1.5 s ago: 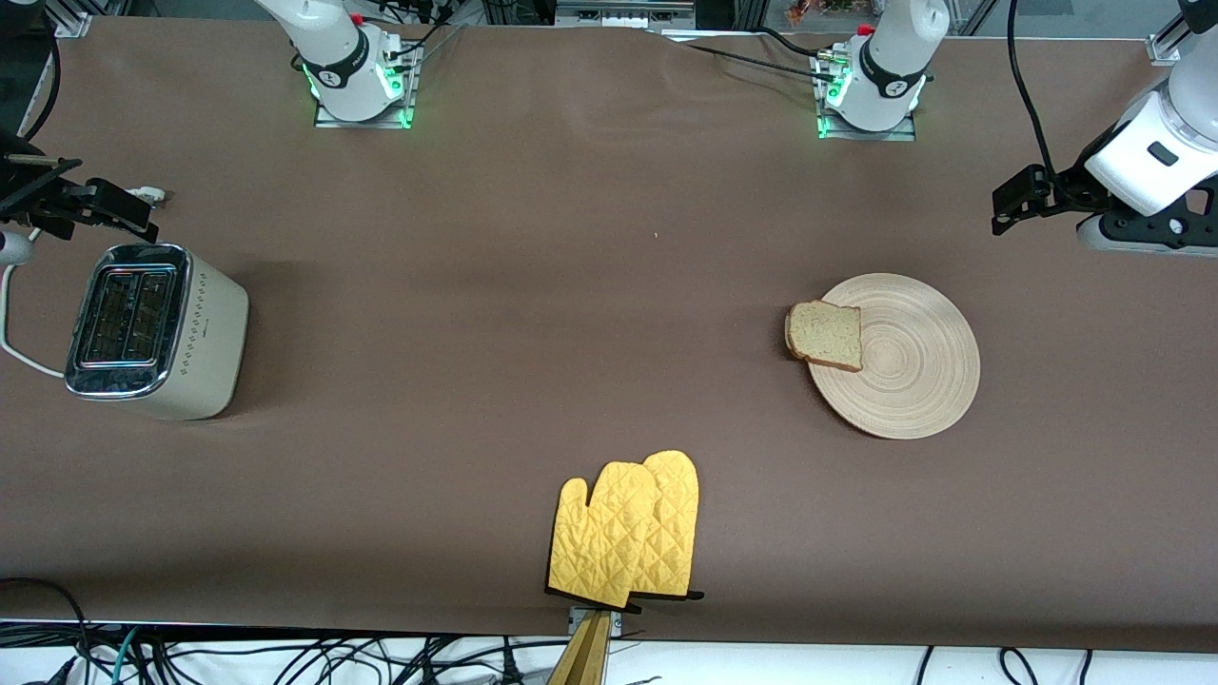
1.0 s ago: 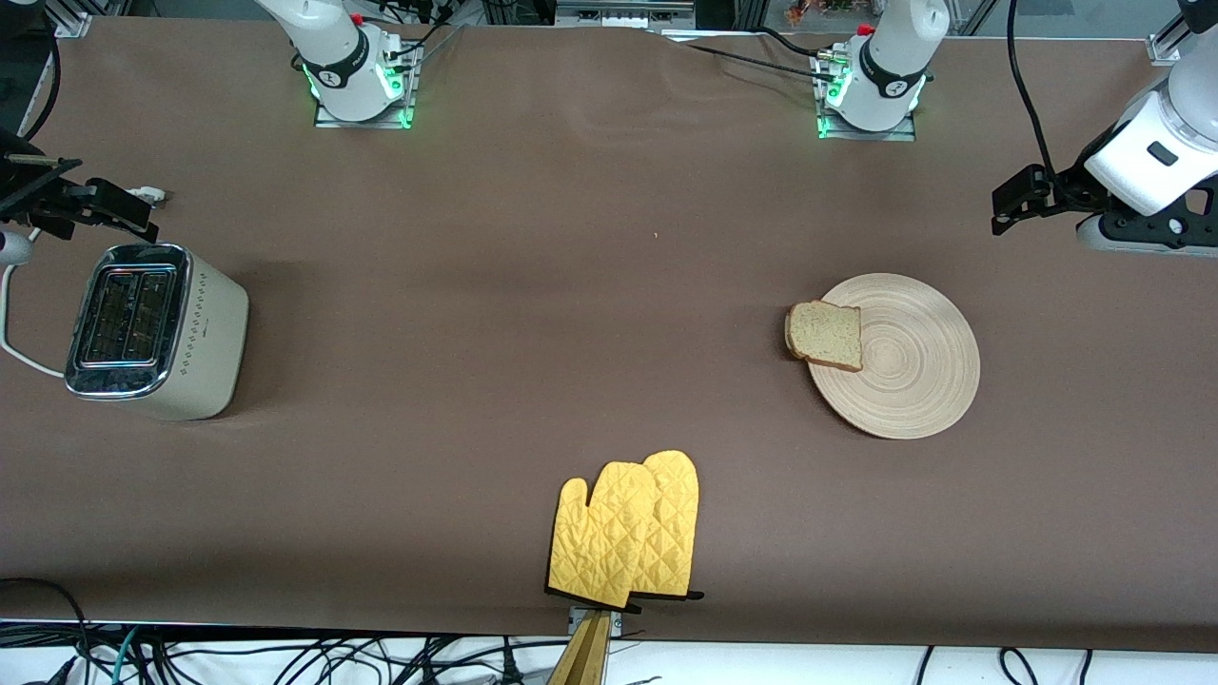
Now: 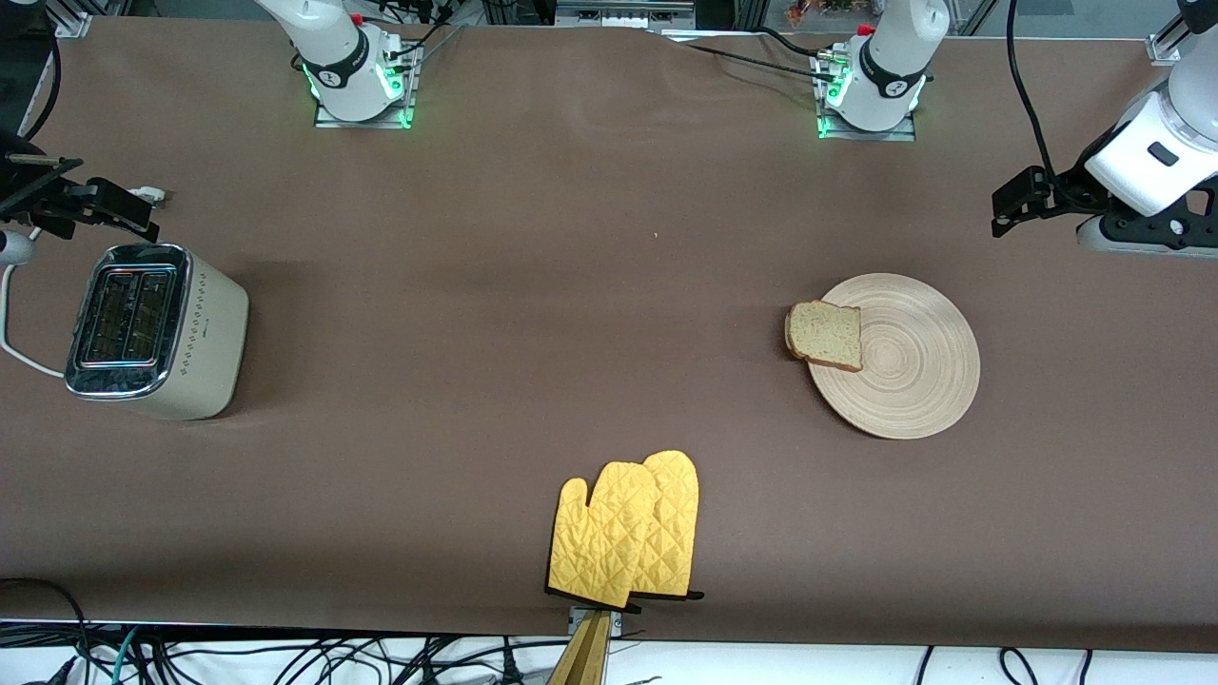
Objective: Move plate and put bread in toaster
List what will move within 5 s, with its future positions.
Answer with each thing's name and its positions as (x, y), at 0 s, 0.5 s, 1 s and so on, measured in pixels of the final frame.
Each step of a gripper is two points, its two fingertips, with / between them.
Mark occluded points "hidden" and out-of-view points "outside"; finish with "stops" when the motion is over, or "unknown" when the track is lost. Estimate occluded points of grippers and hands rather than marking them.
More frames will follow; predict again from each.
round wooden plate: (893, 356) (893, 356) (893, 356) (893, 356) (893, 356) (892, 356) (891, 356) (886, 356) (874, 356) (832, 357) (709, 355)
slice of bread: (824, 335) (824, 335) (824, 335) (824, 335) (824, 335) (823, 335) (821, 335) (817, 335) (802, 341) (754, 340) (631, 333)
robot's left gripper: (997, 229)/(1075, 234) (995, 246)/(1072, 250) (1021, 277)/(1091, 275) (1031, 305)/(1075, 305) (1011, 321)/(1035, 324) (974, 330)/(994, 335) (954, 344)/(968, 347) (934, 348)/(942, 352) (925, 343)/(926, 345) (884, 342)/(885, 343) (763, 343)/(763, 345)

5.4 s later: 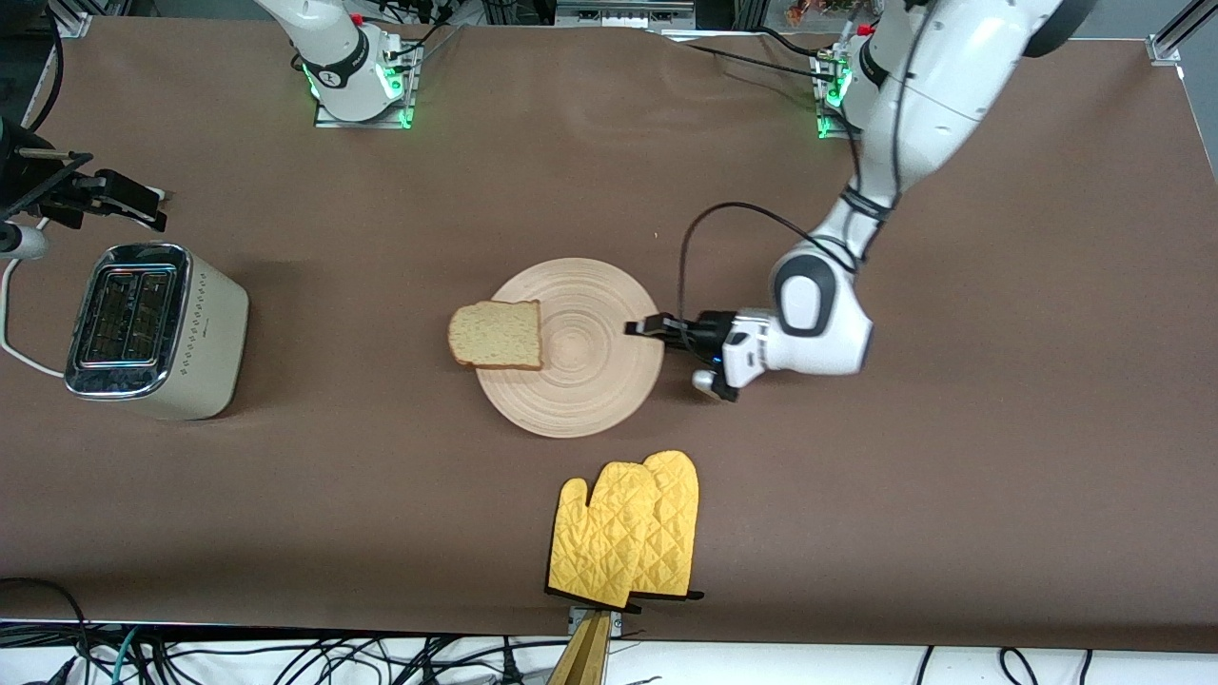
round wooden plate: (569, 348) (535, 326) stops
slice of bread: (495, 335) (468, 316) (470, 316) (470, 316) (472, 317) (473, 317) (410, 313) (296, 305) (183, 297) (111, 292) (81, 297)
robot's left gripper: (623, 327)/(626, 329) (586, 308)/(590, 310) (596, 320)/(611, 325) (680, 349)/(706, 358) (863, 367)/(905, 390) (961, 332)/(1020, 367) (1032, 233)/(1103, 262) (1023, 236)/(1100, 254) (1024, 244)/(1104, 255) stops
robot's right gripper: (84, 221)/(160, 224) (84, 221)/(160, 224) (128, 243)/(199, 243) (303, 283)/(354, 278) (384, 307)/(426, 305) (432, 308)/(459, 303) (431, 318)/(435, 317) (323, 307)/(326, 307) (149, 285)/(154, 285) (23, 263)/(30, 263) (51, 289)/(57, 289)

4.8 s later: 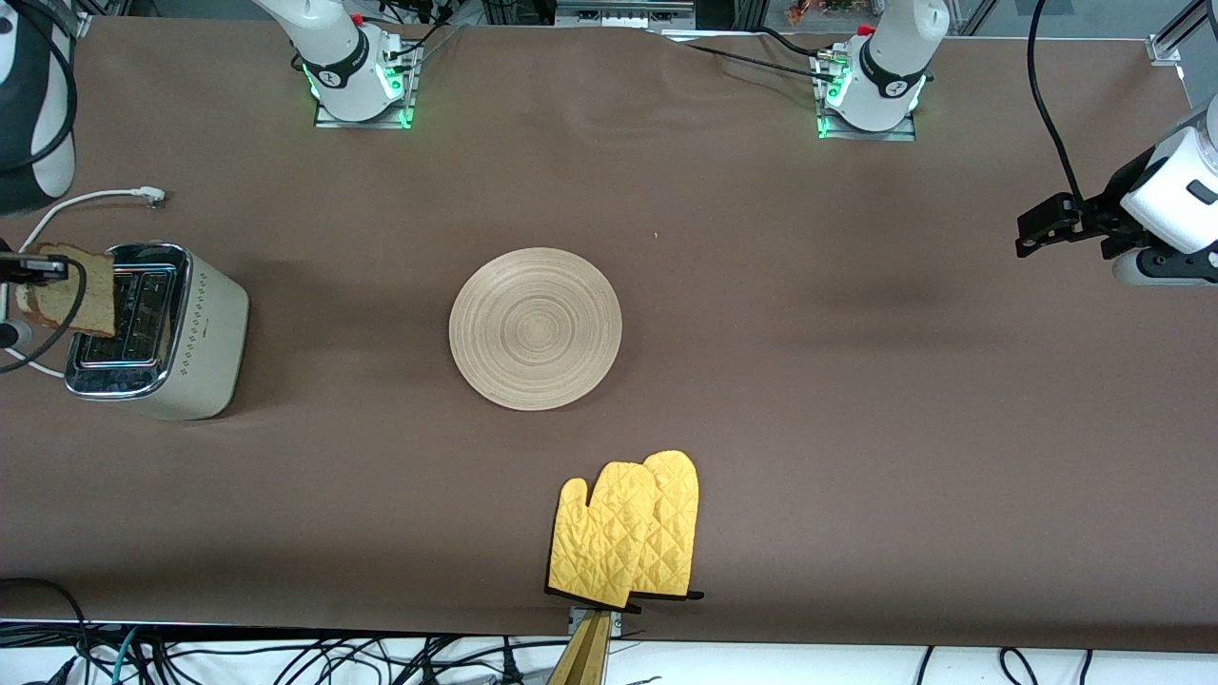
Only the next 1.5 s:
slice of bread: (69, 289) (99, 310) (117, 314) (133, 321)
robot's right gripper: (37, 277)/(43, 277) (71, 302)/(77, 302) (90, 303)/(96, 303) (59, 295)/(113, 296)

